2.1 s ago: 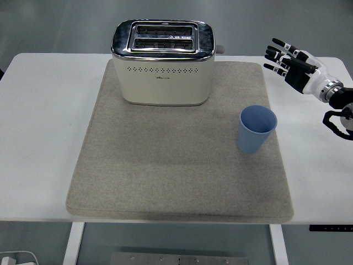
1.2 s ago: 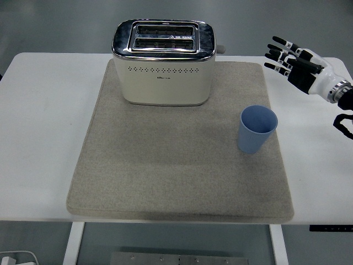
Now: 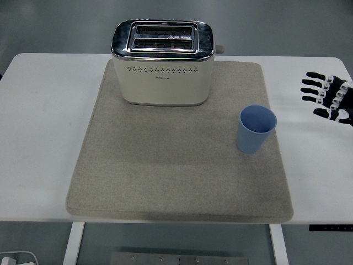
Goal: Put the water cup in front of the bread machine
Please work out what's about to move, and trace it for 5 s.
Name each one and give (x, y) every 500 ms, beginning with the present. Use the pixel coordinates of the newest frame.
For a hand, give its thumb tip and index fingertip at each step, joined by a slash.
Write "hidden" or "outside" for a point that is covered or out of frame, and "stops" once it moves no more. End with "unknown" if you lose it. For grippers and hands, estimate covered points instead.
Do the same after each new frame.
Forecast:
blue plastic cup: (256, 129) (256, 129) (256, 129) (255, 129) (254, 129) (251, 128) (247, 128) (242, 130) (242, 131) (227, 126) (203, 117)
black and white robot hand: (314, 112)/(307, 74) (298, 129)/(294, 92) (279, 139)/(276, 103) (269, 141)/(268, 106) (258, 144)/(261, 107) (251, 141)/(252, 105) (243, 141)/(243, 105) (236, 139)/(236, 104) (235, 137)/(234, 105) (220, 131)/(218, 99) (196, 123)/(193, 90)

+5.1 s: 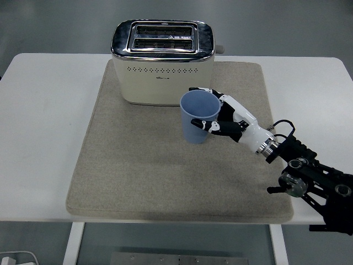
blue plastic cup: (199, 116) (174, 111) (158, 108) (165, 108) (170, 109) (171, 110) (170, 108) (171, 110) (172, 112) (174, 114) (175, 115)
black and white robot hand: (191, 121)/(189, 89) (166, 117)/(164, 84) (148, 114)/(147, 82) (154, 113)/(155, 83) (159, 114)/(161, 85) (161, 116)/(163, 86) (160, 115)/(163, 82) (159, 111)/(164, 76) (158, 108)/(162, 74) (158, 107)/(162, 72) (163, 105)/(166, 71)

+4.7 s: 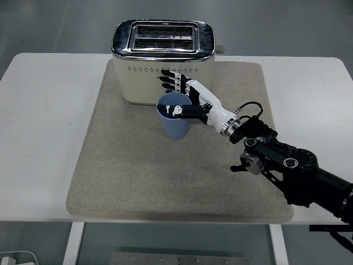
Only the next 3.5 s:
black and white robot hand: (157, 107)/(162, 71) (166, 104)/(168, 71) (176, 100)/(179, 68) (193, 99)/(195, 66) (216, 98)/(221, 64) (258, 87)/(265, 61) (262, 77)/(266, 62) (254, 66)/(260, 51)

